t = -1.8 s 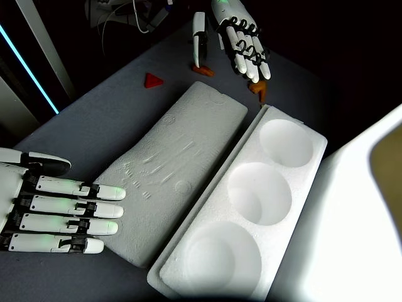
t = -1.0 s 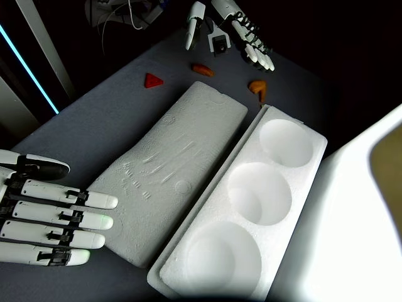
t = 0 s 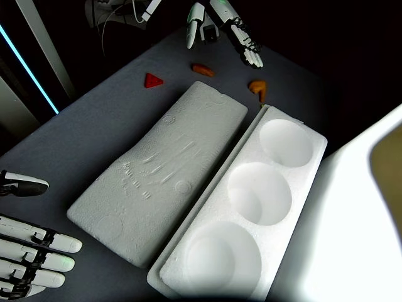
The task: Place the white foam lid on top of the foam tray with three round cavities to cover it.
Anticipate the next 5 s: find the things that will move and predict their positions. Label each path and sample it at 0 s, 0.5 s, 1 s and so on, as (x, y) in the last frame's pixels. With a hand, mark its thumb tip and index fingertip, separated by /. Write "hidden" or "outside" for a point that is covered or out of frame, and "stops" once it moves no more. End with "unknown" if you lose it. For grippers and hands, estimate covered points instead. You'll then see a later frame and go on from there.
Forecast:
white foam lid: (160, 174) (160, 174) (160, 174) (159, 175) (158, 175) (160, 177) (160, 178) (152, 174) (145, 169) (139, 163) (170, 170)
left robot hand: (48, 186)/(82, 245) (52, 193)/(87, 249) (56, 199)/(93, 253) (65, 204)/(101, 258) (73, 207)/(110, 260) (77, 208)/(115, 262) (78, 208)/(116, 263) (69, 203)/(107, 257) (52, 194)/(90, 258) (31, 184)/(70, 262) (59, 201)/(96, 277)
right robot hand: (189, 48)/(252, 64) (184, 58)/(242, 77) (179, 67)/(231, 89) (180, 75)/(229, 97) (180, 79)/(228, 100) (184, 83)/(228, 101) (188, 86)/(228, 101) (183, 80)/(225, 96) (183, 66)/(230, 79) (187, 47)/(241, 55) (207, 52)/(269, 52)

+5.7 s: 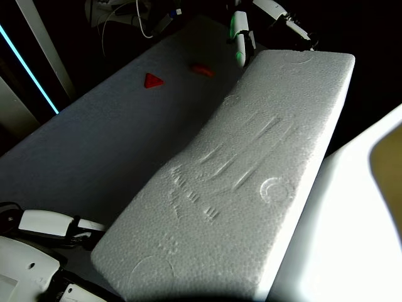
white foam lid: (228, 183) (252, 196) (255, 200) (259, 202) (254, 199) (251, 197) (250, 198) (249, 198) (250, 199) (256, 203) (256, 204)
left robot hand: (115, 233)/(150, 301) (142, 250)/(173, 301) (150, 251)/(184, 301) (157, 250)/(191, 301) (157, 242)/(189, 301) (154, 239)/(186, 301) (152, 241)/(184, 301) (147, 245)/(179, 301) (135, 248)/(172, 301) (122, 248)/(162, 301) (116, 252)/(151, 301)
right robot hand: (241, 67)/(313, 56) (255, 83)/(325, 75) (256, 89)/(323, 87) (258, 96)/(322, 94) (254, 97)/(316, 93) (253, 97)/(314, 92) (252, 99)/(313, 93) (248, 99)/(308, 93) (243, 100)/(298, 93) (238, 100)/(291, 95) (242, 92)/(297, 89)

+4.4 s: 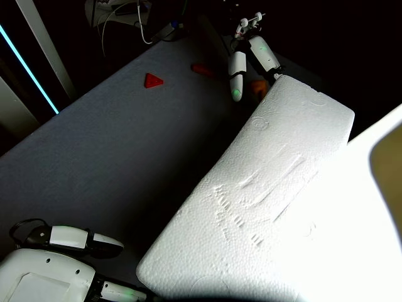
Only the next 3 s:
left robot hand: (124, 247)/(165, 301) (117, 252)/(154, 301) (114, 251)/(152, 301) (113, 246)/(156, 301) (95, 245)/(140, 301) (70, 213)/(120, 259) (61, 168)/(115, 193)
right robot hand: (237, 101)/(290, 96) (241, 94)/(296, 90) (242, 87)/(301, 86) (239, 84)/(301, 85) (234, 81)/(292, 83) (216, 67)/(273, 78) (188, 54)/(244, 71)

